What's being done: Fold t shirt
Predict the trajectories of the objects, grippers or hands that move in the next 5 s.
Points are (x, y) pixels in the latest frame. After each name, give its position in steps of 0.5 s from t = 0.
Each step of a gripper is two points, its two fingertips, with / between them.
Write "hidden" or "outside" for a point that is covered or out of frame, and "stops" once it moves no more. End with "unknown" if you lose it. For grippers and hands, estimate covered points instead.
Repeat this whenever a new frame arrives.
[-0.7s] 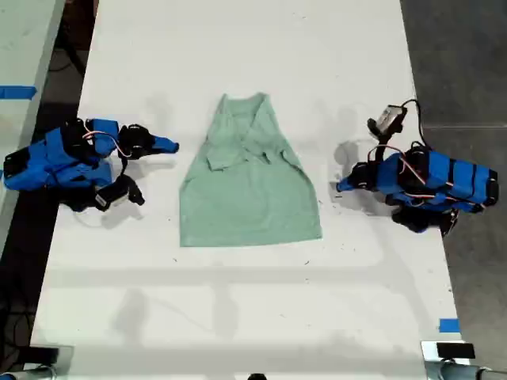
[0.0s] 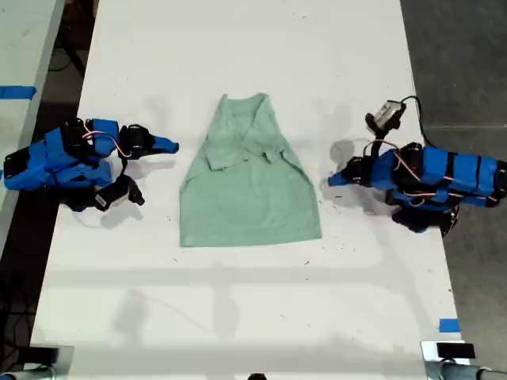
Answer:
robot's right gripper: (332, 181)/(334, 182) (321, 195)/(337, 196) (316, 196)/(318, 196) (282, 189)/(284, 189) (252, 194)/(256, 194) (301, 181)/(306, 182) (332, 183)/(334, 183) stops

